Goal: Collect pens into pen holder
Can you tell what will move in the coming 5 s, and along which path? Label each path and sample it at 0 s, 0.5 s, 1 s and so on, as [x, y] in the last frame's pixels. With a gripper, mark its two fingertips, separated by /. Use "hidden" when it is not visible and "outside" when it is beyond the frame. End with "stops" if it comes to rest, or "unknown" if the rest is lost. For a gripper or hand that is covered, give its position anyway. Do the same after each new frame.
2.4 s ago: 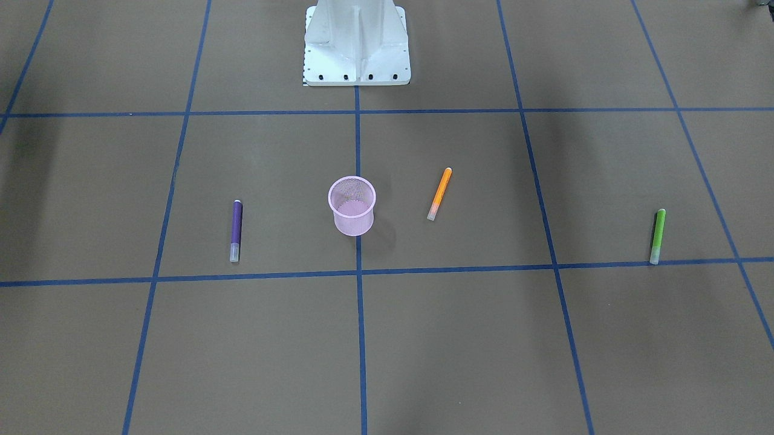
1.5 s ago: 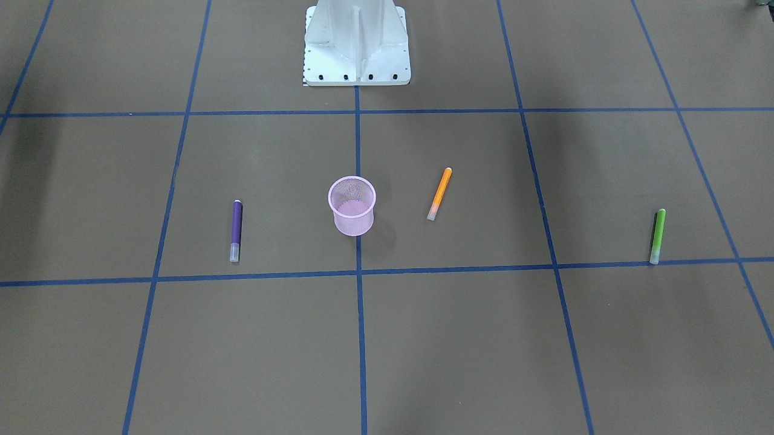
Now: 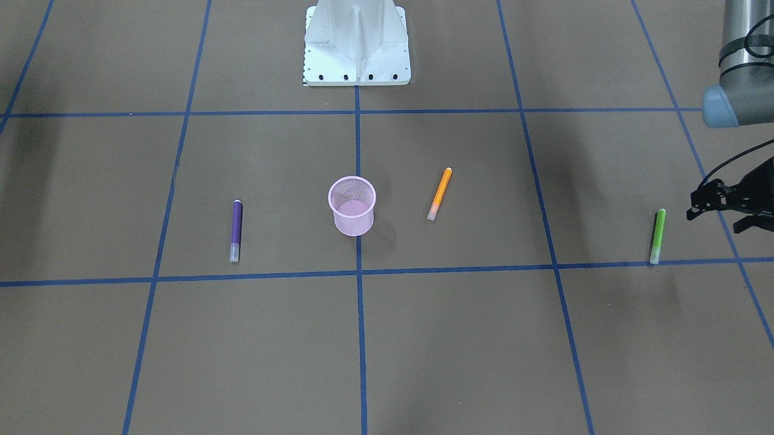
robot's left gripper: [730, 230]/[687, 218] [702, 236]/[659, 225] [684, 245]/[645, 233] [673, 248]/[645, 239] [670, 249]/[646, 242] [660, 248]/[653, 245] [657, 246]/[654, 245] [656, 244]/[648, 242] [671, 248]/[636, 236] stops

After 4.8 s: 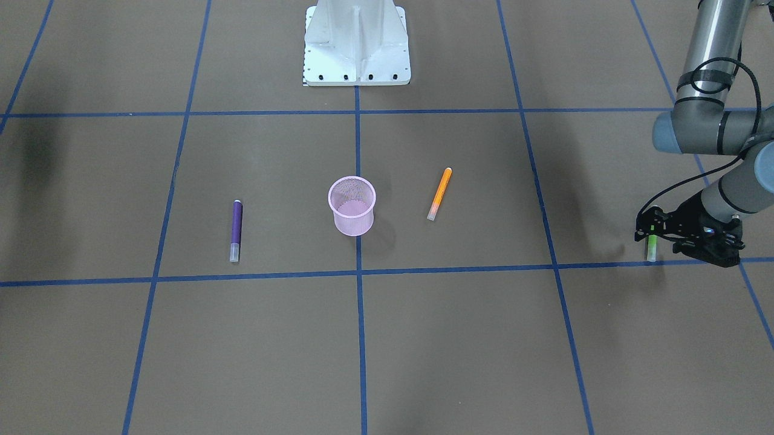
green pen: [653, 234] [653, 234] [653, 234] [653, 234] [653, 233] [650, 231] [647, 228] [628, 223] [611, 226] [594, 231] [586, 234]
robot's left gripper: [671, 250]/[636, 238] [671, 249]/[636, 238] [668, 248]/[636, 238] [664, 248]/[637, 239] [659, 247]/[640, 241] [652, 245]/[645, 243] [646, 241]/[638, 238] [630, 232]/[621, 231] [611, 239]/[602, 238] [599, 245]/[589, 244] [585, 253]/[575, 254]

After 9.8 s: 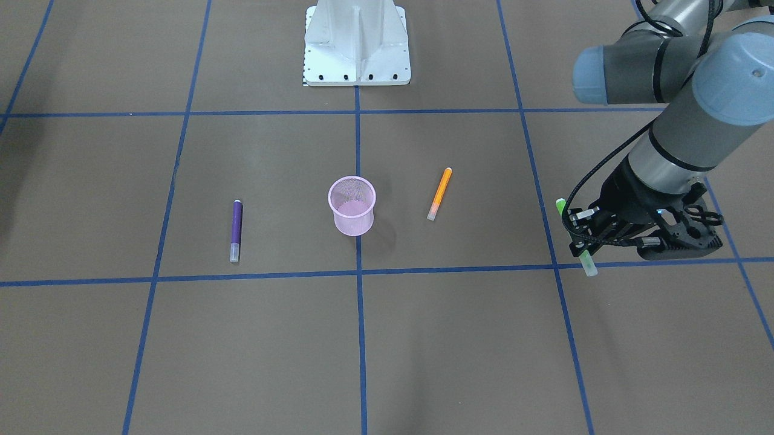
green pen: [576, 237] [513, 225] [438, 210] [406, 211] [373, 212] [360, 209] stops
yellow pen: hidden hidden hidden hidden hidden hidden hidden hidden hidden [56, 232] [106, 227]
robot's left gripper: [582, 252]/[572, 252] [525, 239]/[516, 241] [440, 215]/[430, 216] [390, 197]/[380, 198] [373, 211]/[364, 212] [368, 220]/[359, 221] [370, 212]/[351, 215] [380, 189]/[331, 189] [425, 189]/[381, 184] [443, 197]/[403, 188] [449, 211]/[413, 203]
robot's right gripper: outside outside outside outside outside outside outside outside [14, 258]/[5, 259] [55, 248]/[47, 249] [112, 244]/[103, 245]

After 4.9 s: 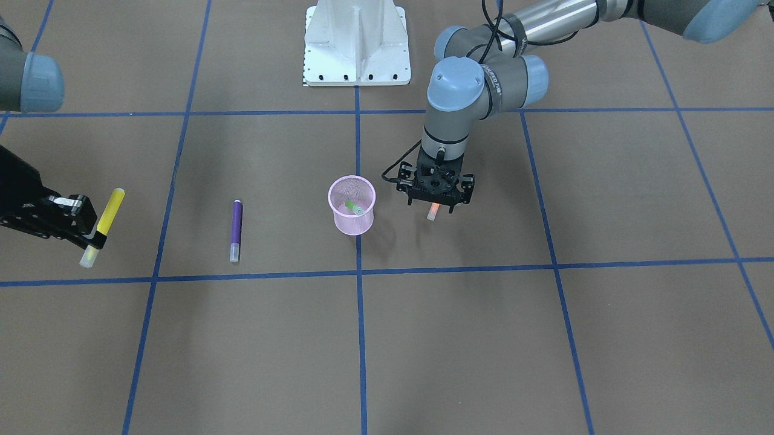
orange pen: [439, 193] [439, 193] [439, 193] [439, 193] [437, 193] [436, 192] [447, 198] [461, 197] [476, 194] [491, 191] [499, 189]
yellow pen: [103, 227] [117, 225] [130, 224] [142, 222] [149, 220] [156, 219] [202, 219] [248, 217] [292, 214] [334, 211] [342, 201]
robot's left gripper: [448, 209]/[411, 201] [448, 211]/[414, 202] [447, 208]/[416, 200] [445, 205]/[419, 198] [439, 203]/[424, 199] [434, 200]/[427, 198] [446, 206]/[438, 204] [464, 214]/[456, 212] [482, 213]/[473, 210] [492, 201]/[483, 198] [502, 199]/[492, 196]
robot's right gripper: [102, 244]/[93, 245] [129, 241]/[120, 242] [135, 240]/[126, 241] [146, 238]/[137, 239] [152, 236]/[143, 237] [156, 234]/[148, 236] [201, 234]/[192, 235] [268, 225]/[259, 227] [319, 219]/[309, 221] [343, 215]/[334, 216] [350, 207]/[340, 209]

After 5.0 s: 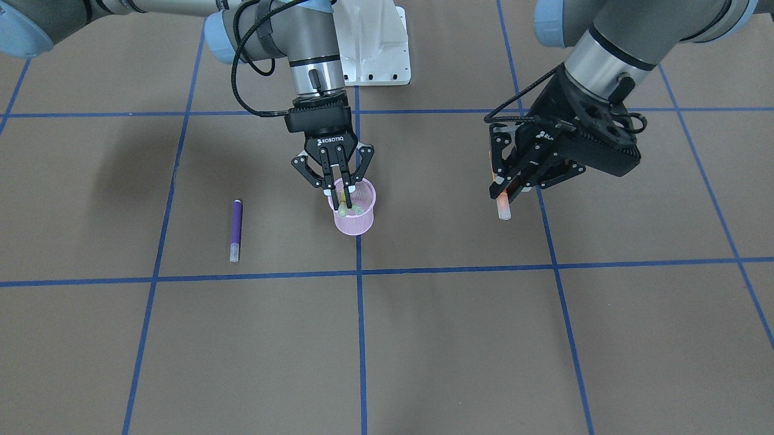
orange pen: [499, 188] [500, 190] [500, 192] [483, 194] [451, 194] [419, 194] [386, 191] [354, 186] [347, 198] stops
robot's left gripper: [502, 199]/[492, 196] [502, 201]/[492, 198] [502, 202]/[492, 199] [498, 216]/[487, 214] [440, 210]/[430, 210] [422, 202]/[412, 202] [388, 192]/[378, 189] [354, 195]/[345, 191] [344, 210]/[336, 205] [345, 212]/[336, 207] [346, 216]/[338, 212]
robot's right gripper: [349, 207]/[340, 209] [352, 200]/[343, 202] [371, 187]/[326, 194] [350, 203]/[300, 213] [291, 228]/[240, 231] [262, 235]/[212, 236] [258, 239]/[209, 241] [257, 241]/[208, 242] [257, 241]/[207, 242] [256, 243]/[207, 244] [253, 250]/[206, 252]

